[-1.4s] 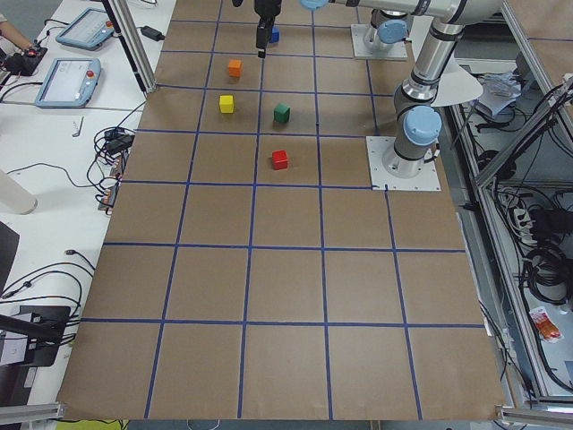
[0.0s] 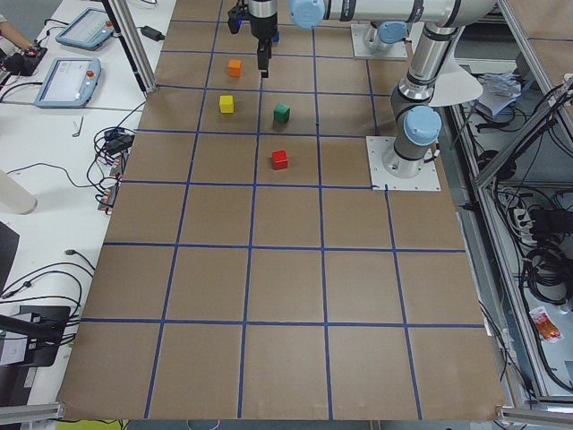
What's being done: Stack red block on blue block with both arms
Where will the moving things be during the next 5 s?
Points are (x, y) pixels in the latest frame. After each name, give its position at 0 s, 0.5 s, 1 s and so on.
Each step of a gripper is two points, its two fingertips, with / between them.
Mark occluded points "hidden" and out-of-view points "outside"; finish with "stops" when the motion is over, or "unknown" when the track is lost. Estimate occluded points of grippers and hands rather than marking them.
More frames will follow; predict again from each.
red block: (279, 159) (280, 159) (280, 159) (280, 159) (272, 133) (263, 106) (258, 84) (263, 79) (259, 82) stops
robot's left gripper: (265, 79)/(269, 62) (270, 134)/(271, 116) (278, 163)/(277, 144) (280, 170)/(278, 152) (277, 165)/(277, 154) (256, 125)/(259, 115) (259, 89)/(262, 80) (263, 86)/(266, 78) (260, 89)/(262, 79) (250, 79)/(254, 64) (250, 71)/(257, 54)
robot's right gripper: outside outside outside outside outside outside outside outside outside outside (271, 5)/outside

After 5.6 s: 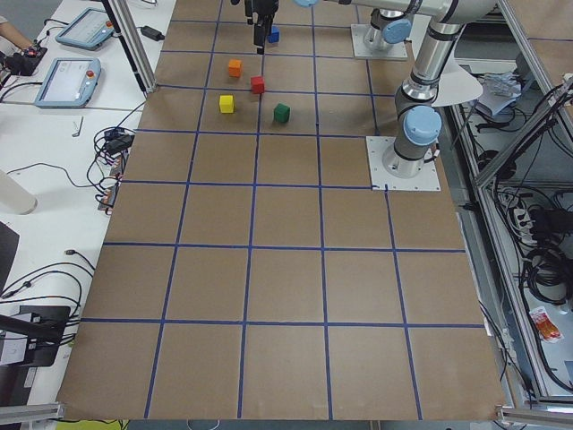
red block: (258, 84) (258, 84) (258, 84) (258, 84) (258, 85) (258, 85) (257, 79) (256, 66) hidden hidden hidden
robot's right gripper: (253, 29)/(256, 18) (250, 57)/(254, 45) (253, 79)/(255, 67) (254, 86)/(255, 74) (261, 90)/(260, 78) (258, 92)/(257, 80) (258, 92)/(257, 83) (257, 83)/(256, 76) (253, 47)/(254, 41) (259, 21)/(258, 14) (266, 18)/(264, 12)

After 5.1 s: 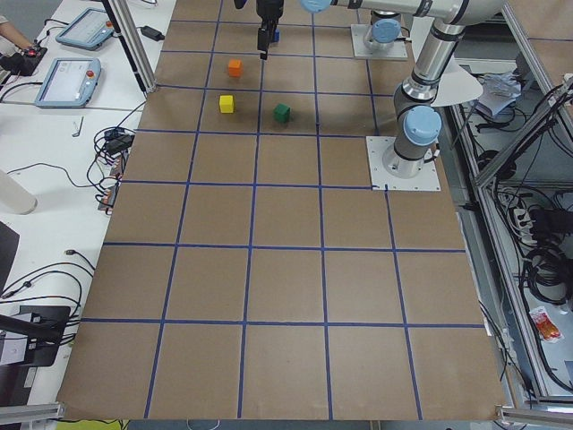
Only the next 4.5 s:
robot's right gripper: (266, 18)/(264, 12) (268, 21)/(265, 15) (270, 28)/(267, 23) (272, 31)/(269, 25) (274, 31)/(271, 26) (275, 32)/(272, 27) (275, 33)/(271, 25) (273, 24)/(269, 14) outside outside

